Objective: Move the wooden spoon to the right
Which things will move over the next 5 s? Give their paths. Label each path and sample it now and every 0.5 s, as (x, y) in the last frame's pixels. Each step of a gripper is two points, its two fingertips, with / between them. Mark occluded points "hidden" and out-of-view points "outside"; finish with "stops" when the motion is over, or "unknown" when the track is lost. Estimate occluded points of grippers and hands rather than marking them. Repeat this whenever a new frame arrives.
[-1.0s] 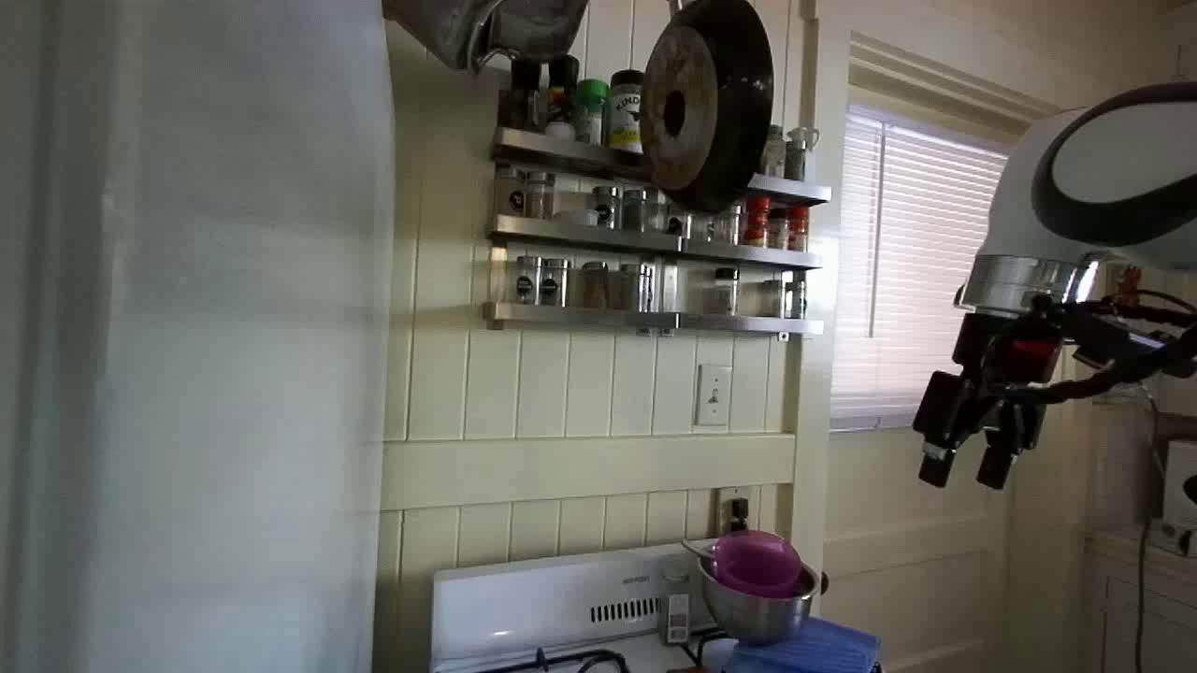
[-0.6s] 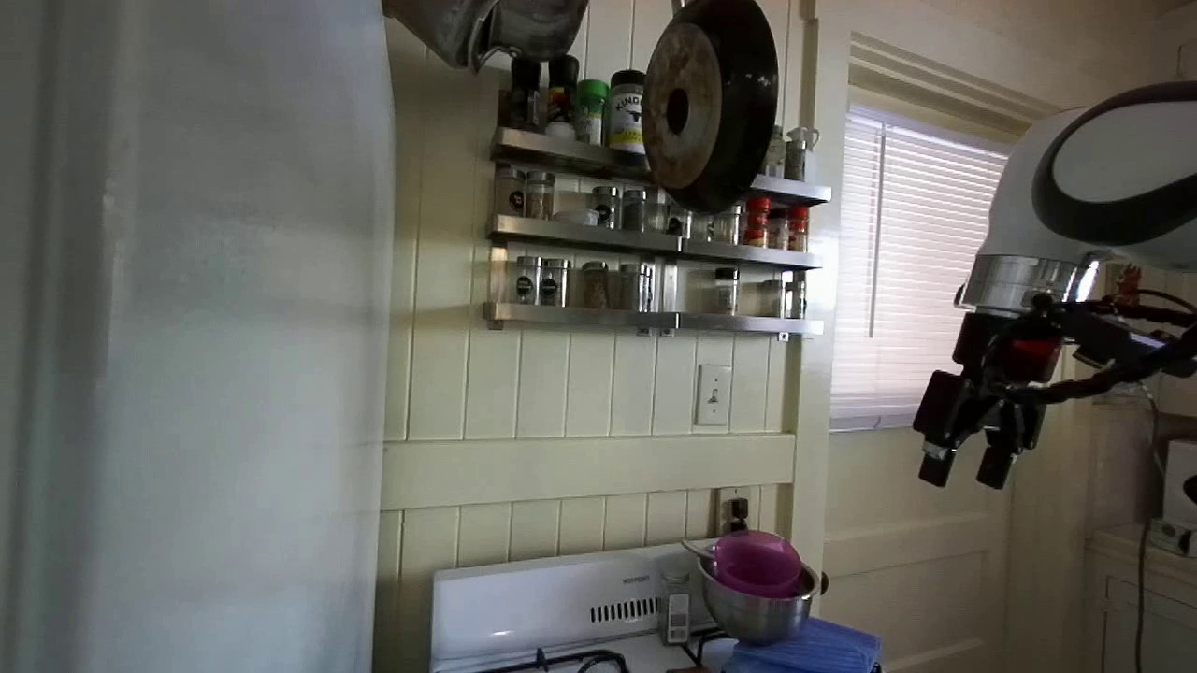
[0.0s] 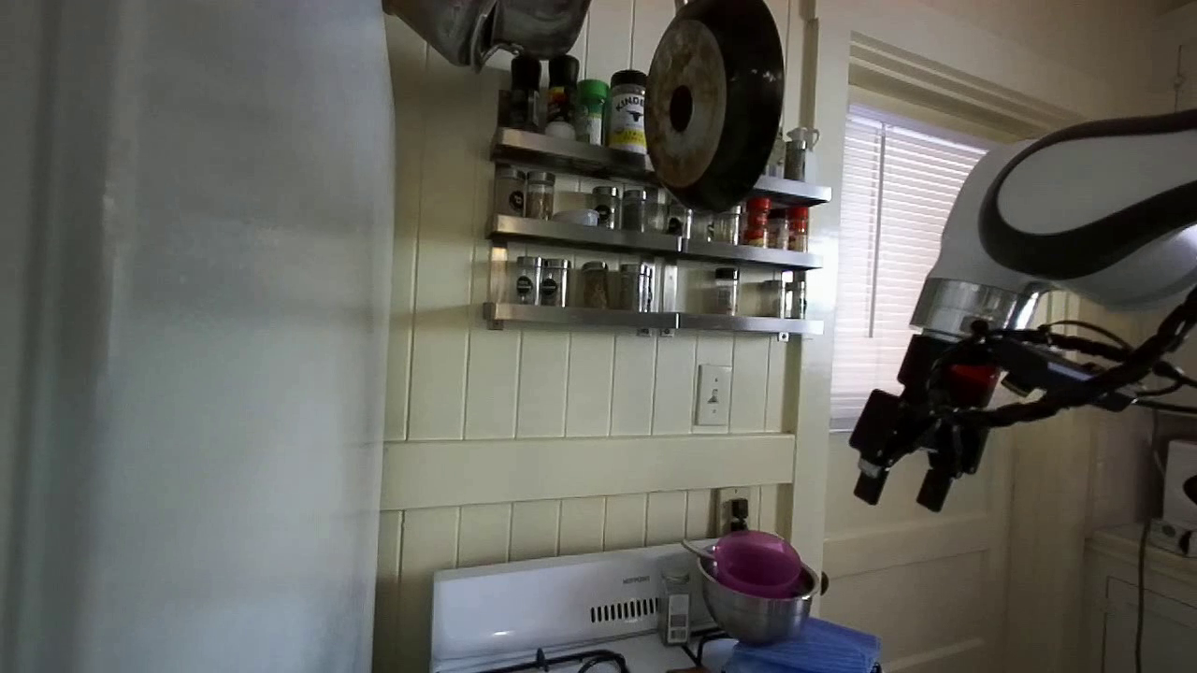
wooden spoon: hidden hidden hidden hidden hidden hidden hidden hidden (696, 664) (767, 658) (847, 655)
gripper: (924, 508)/(867, 503) (880, 618)/(816, 616) outside outside outside outside outside outside outside outside outside

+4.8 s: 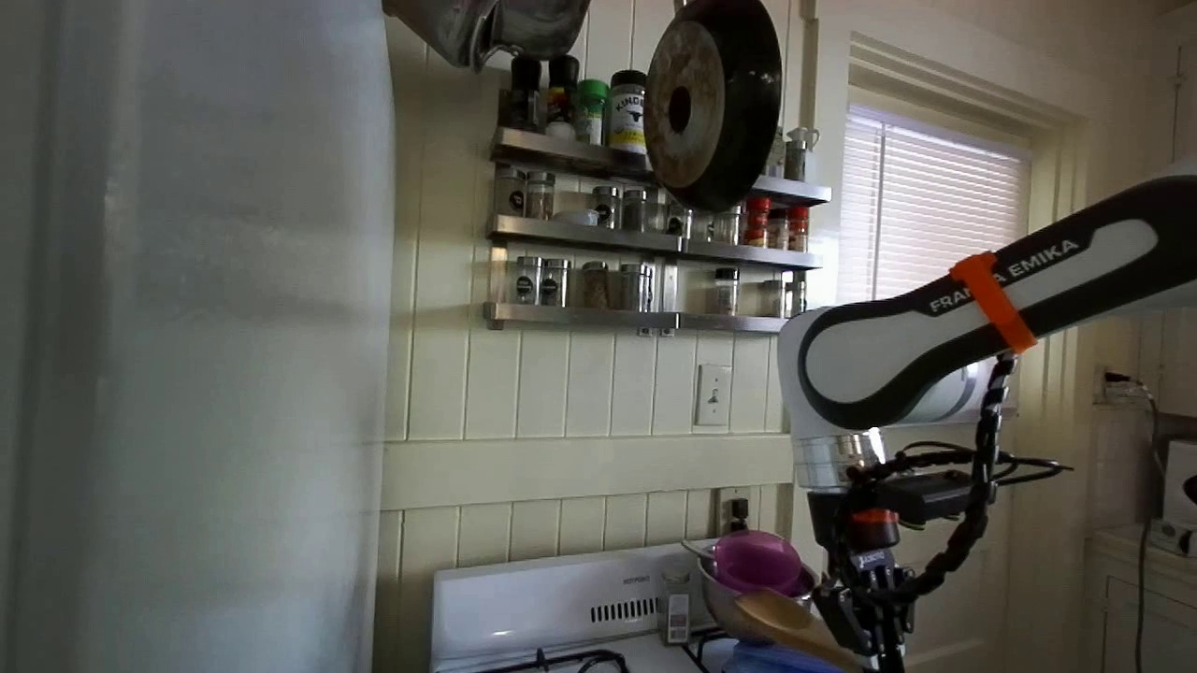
wooden spoon: (830, 651) (872, 662) (901, 665) (924, 663) (946, 662) hidden hidden hidden hidden hidden hidden

